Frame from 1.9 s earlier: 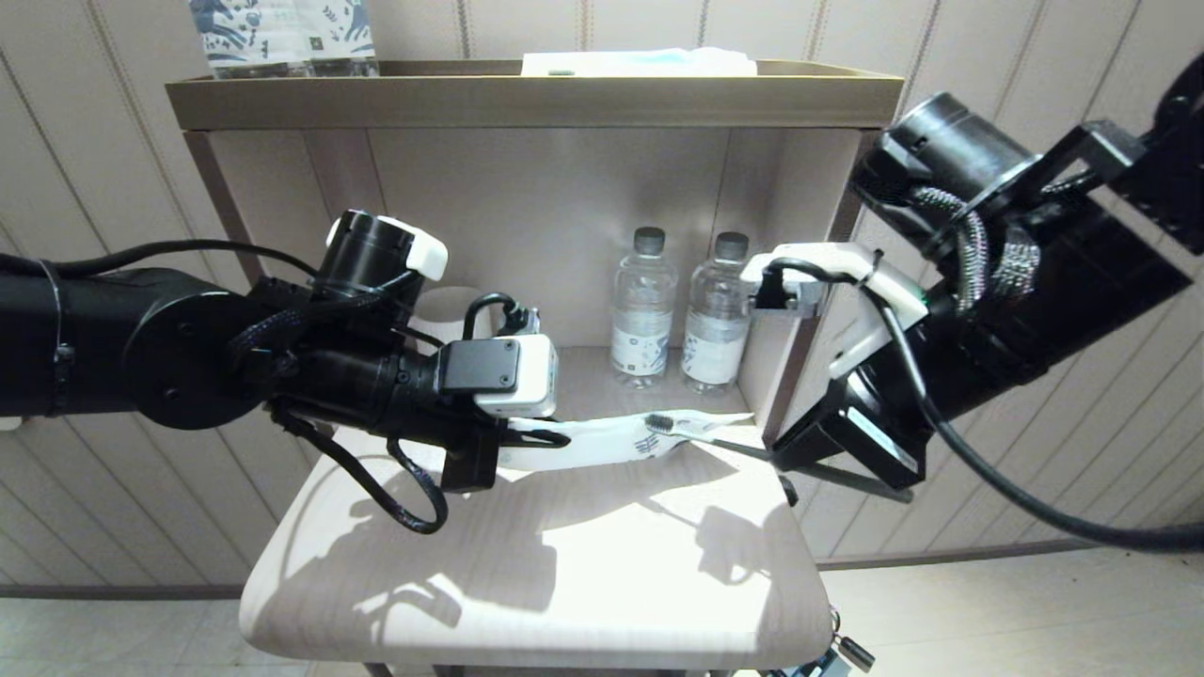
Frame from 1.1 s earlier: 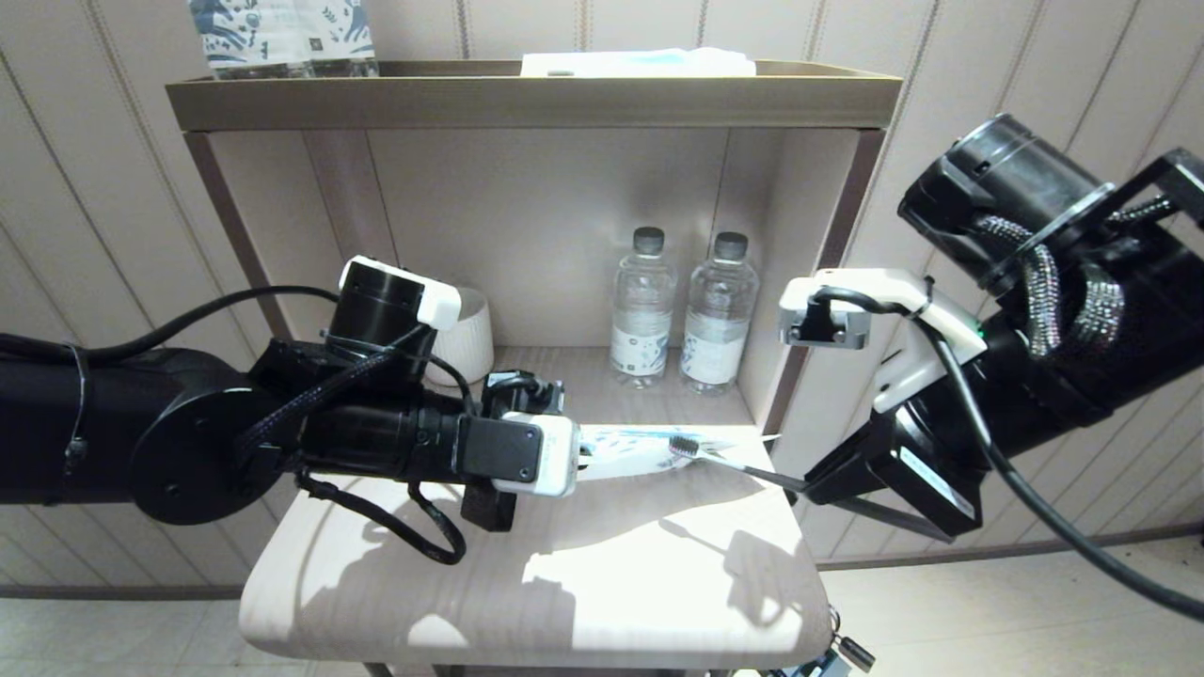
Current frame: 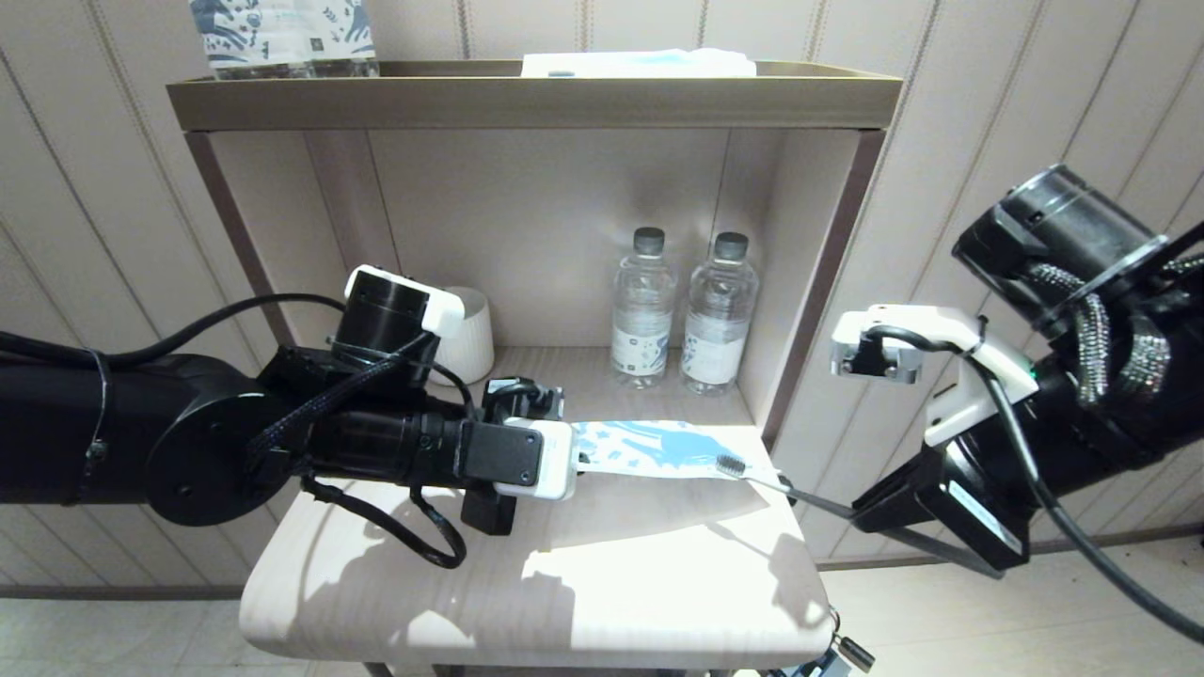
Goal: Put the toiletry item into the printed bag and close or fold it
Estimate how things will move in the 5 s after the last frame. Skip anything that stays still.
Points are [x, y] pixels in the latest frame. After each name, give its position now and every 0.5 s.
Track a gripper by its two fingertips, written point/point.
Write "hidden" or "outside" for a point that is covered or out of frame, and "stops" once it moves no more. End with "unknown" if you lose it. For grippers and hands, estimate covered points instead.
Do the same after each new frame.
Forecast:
white printed bag: [636, 451] [623, 415] [630, 404] [626, 416] [623, 424] [633, 415] stops
dark toothbrush: [860, 517] [817, 476] [768, 427] [732, 437] [711, 438] [770, 403] [803, 432] [790, 445] [777, 455] stops
robot's left gripper: [586, 451]/[586, 454] [579, 391]/[579, 394] [582, 385]/[583, 387] [583, 394]/[584, 396] [589, 398]/[590, 401] [588, 400]/[589, 402] [590, 397]/[591, 399] [592, 401]/[592, 403] stops
robot's right gripper: [853, 514]/[854, 510] [817, 474]/[819, 472] [771, 427]/[774, 425] [727, 439]/[730, 437] [703, 433]/[706, 432] [772, 399]/[775, 397] [806, 436]/[808, 432] [793, 440]/[795, 437] [779, 453]/[781, 450] [769, 453]/[771, 450] [782, 452]/[784, 448]

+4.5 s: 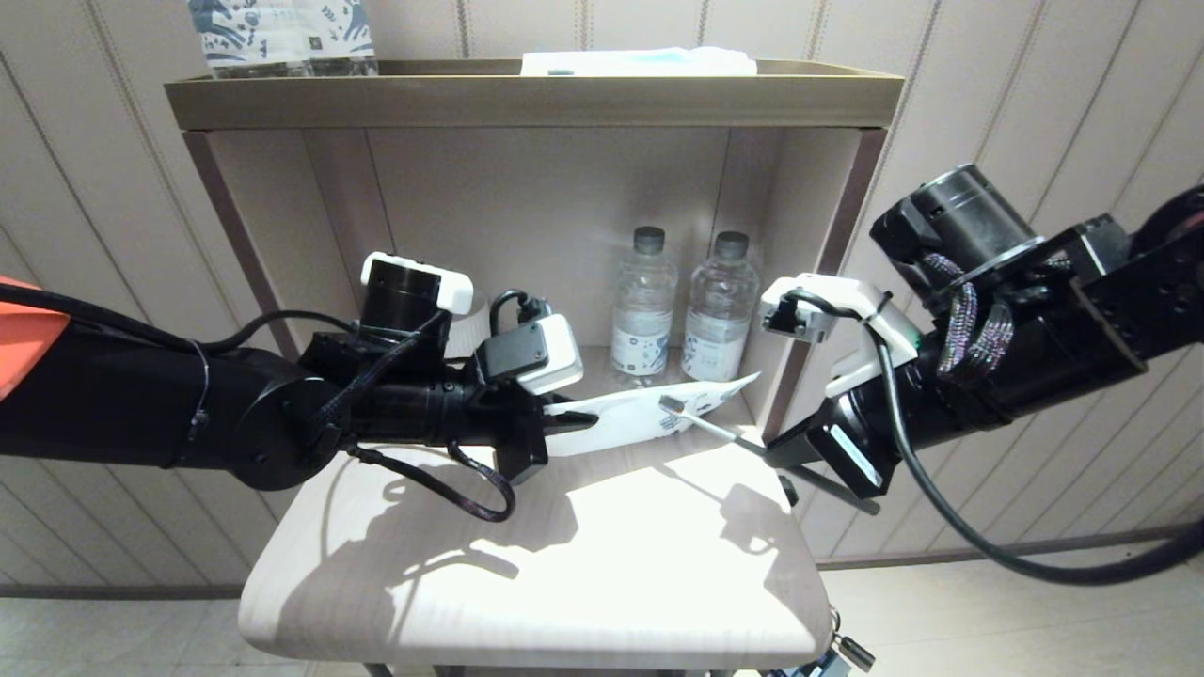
white printed bag: [634, 418] [634, 418] [634, 419] [635, 420] [646, 437] [658, 453] [662, 464] [653, 449] [647, 433] [642, 431] [638, 429]
dark toothbrush: [768, 453] [774, 451] [780, 448] [786, 446] [782, 459] [778, 471] [759, 477] [714, 465] [700, 457] stops
robot's left gripper: [594, 405]/[594, 407] [597, 405]/[598, 407] [597, 409]/[598, 412] [599, 411]/[599, 414] [605, 414]/[606, 416] [629, 436]/[629, 439] [631, 445]/[632, 448] [628, 457]/[628, 460] [628, 458]/[628, 461] [616, 434]/[617, 436] [611, 451]/[611, 453]
robot's right gripper: [768, 453]/[770, 450] [786, 451]/[787, 447] [795, 447]/[797, 443] [785, 444]/[787, 441] [787, 465]/[789, 462] [797, 473]/[798, 469] [762, 482]/[763, 478] [719, 461]/[721, 457] [704, 455]/[705, 452] [704, 448]/[706, 444] [706, 444]/[708, 440]

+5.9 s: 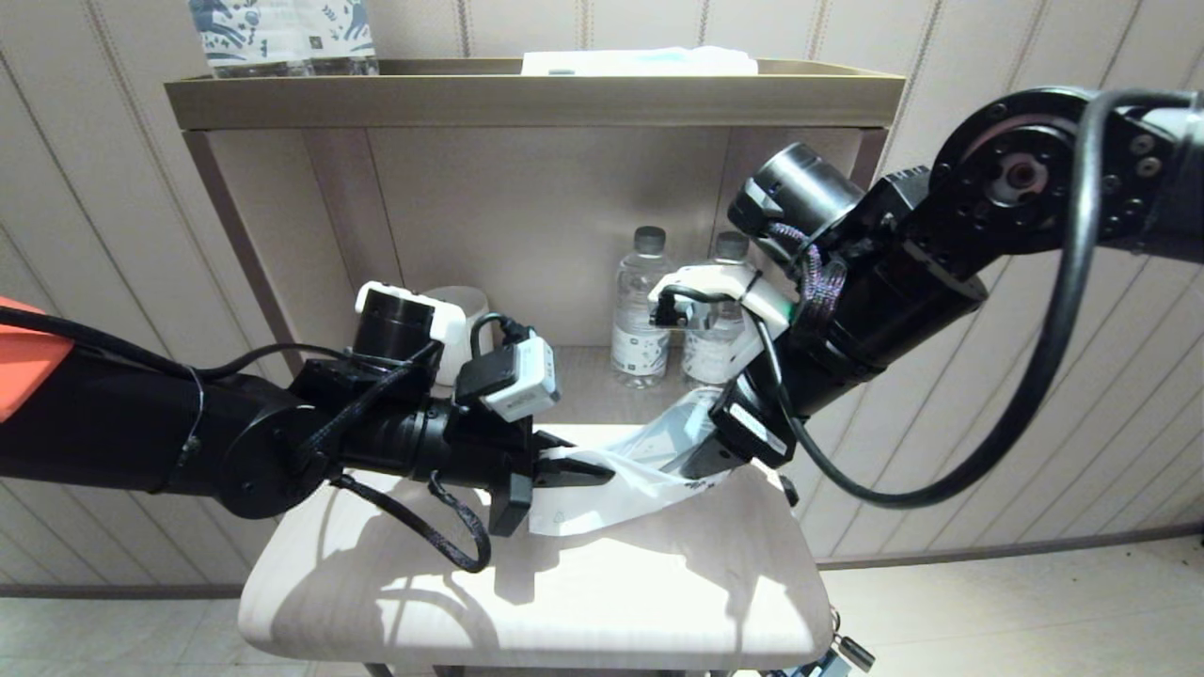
white printed bag: [628, 472] [649, 477] [615, 384] [606, 428] [616, 445] [590, 394] [590, 411] [595, 425] [598, 431] stops
dark toothbrush: [677, 463] [695, 473] hidden hidden hidden hidden [611, 406] hidden hidden hidden hidden
robot's left gripper: [611, 458]/[611, 461] [605, 461]/[606, 464] [571, 376]/[572, 377] [571, 418]/[571, 420] [582, 463]/[582, 465] [553, 382]/[554, 384] [559, 405]/[560, 406] [556, 395]/[557, 397] [557, 406]/[558, 407] [577, 442]/[578, 443] [544, 379]/[545, 380]
robot's right gripper: [686, 471]/[714, 413] [687, 436]/[727, 362] [763, 406]/[803, 344] [773, 422]/[807, 368] [795, 425]/[823, 376] [796, 426]/[825, 378] [793, 429]/[822, 382] [787, 421]/[818, 375] [783, 423]/[815, 377] stops

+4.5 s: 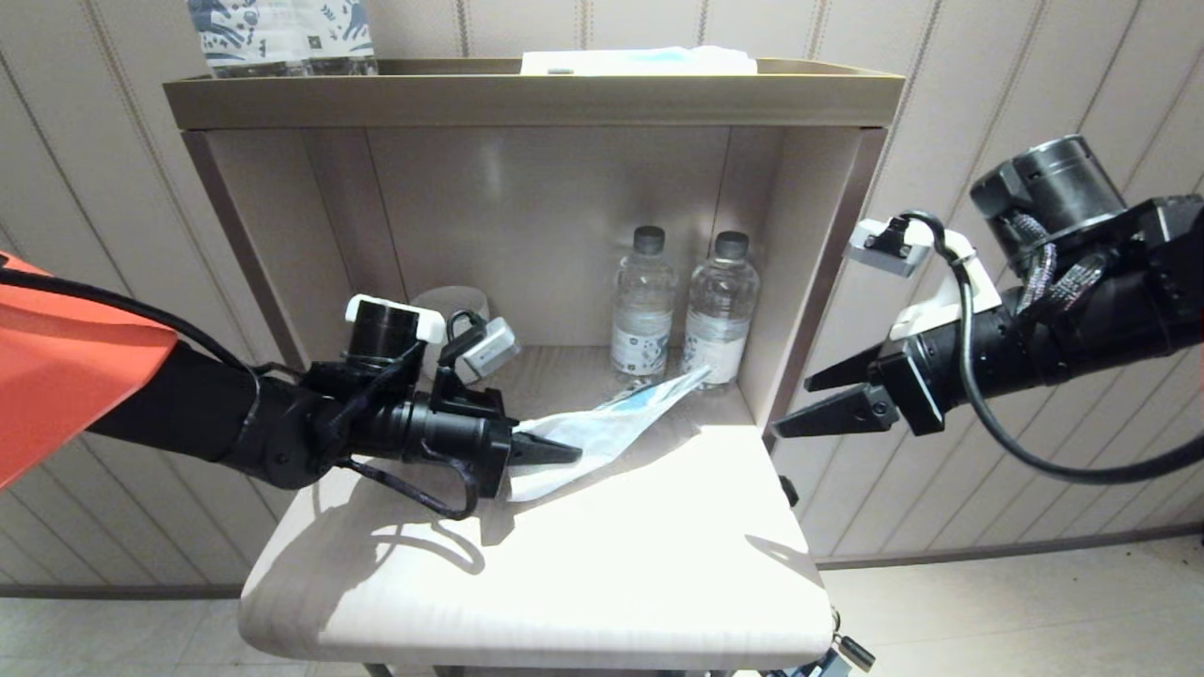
white printed bag: [602, 436] [605, 435] [608, 434] [609, 430] [583, 396] [581, 404] [586, 415] [582, 394] [579, 389] [583, 409] [594, 432]
robot's left gripper: [576, 438]/[576, 440] [543, 377]/[544, 379] [577, 432]/[578, 433] [574, 425]/[575, 426] [549, 384]/[549, 385] [542, 393]/[542, 394] [563, 407]/[564, 408] [558, 376]/[559, 377] [552, 374]/[553, 375] [549, 402]/[549, 404] [560, 431]/[560, 433]
robot's right gripper: [779, 424]/[811, 380] [777, 424]/[809, 381] [770, 428]/[803, 386] [767, 430]/[800, 388] [773, 409]/[808, 373] [770, 413]/[800, 378] [763, 375]/[785, 341] [750, 334]/[792, 299] [703, 305]/[780, 274] [664, 329]/[746, 275] [661, 330]/[719, 264]

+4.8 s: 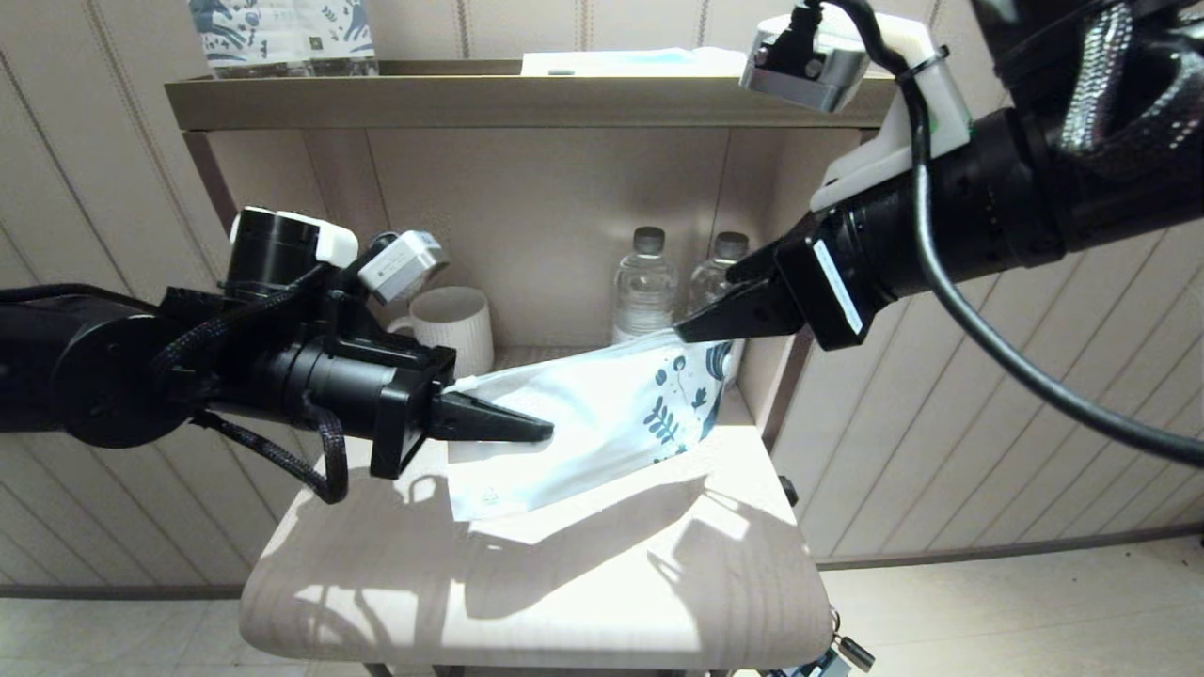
white printed bag: [589, 421] [602, 448] [616, 469] [631, 480] [637, 479] [640, 464] [645, 455] [664, 465] [682, 471] [680, 465] [674, 456]
robot's left gripper: [550, 414]/[550, 416] [565, 441]/[565, 442] [571, 455]/[571, 457] [601, 459]/[601, 461] [592, 461]/[592, 463] [600, 457]/[601, 459] [611, 435]/[612, 436] [634, 448]/[635, 450] [652, 455]/[652, 457] [654, 456]/[655, 457] [649, 440]/[650, 441]
robot's right gripper: [677, 322]/[730, 268] [620, 341]/[681, 261] [604, 342]/[610, 332] [584, 361]/[586, 357] [582, 360]/[583, 356] [591, 366]/[591, 363] [617, 386]/[618, 383] [646, 395]/[646, 391] [660, 384]/[660, 381] [661, 401]/[647, 361] [642, 428]/[624, 371]

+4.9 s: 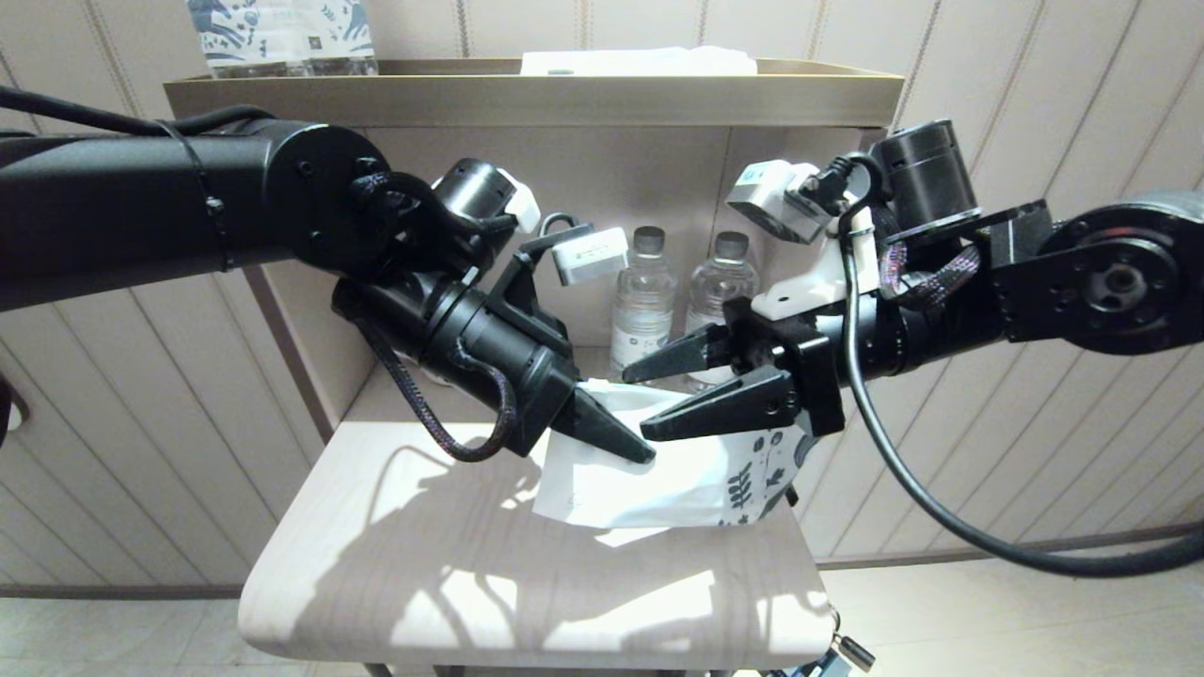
white printed bag: [672, 457] [680, 453] [688, 449] [696, 446] [697, 448] [698, 449] [697, 451] [695, 453] [694, 451] stops
robot's left gripper: [648, 442]/[648, 444] [653, 431]/[654, 432] [666, 408]/[667, 409] [673, 429]/[674, 431] [677, 430]/[678, 432] [675, 430]/[676, 432] [673, 430]/[674, 432] [670, 431]/[671, 432] stops
robot's right gripper: [644, 423]/[628, 368] [644, 430]/[618, 369] [631, 429]/[608, 367] [651, 392]/[627, 335] [651, 394]/[626, 336] [651, 396]/[626, 337] [645, 384]/[629, 346] [650, 394]/[627, 342] [643, 388]/[620, 330] [640, 386]/[618, 322] [625, 383]/[613, 321]

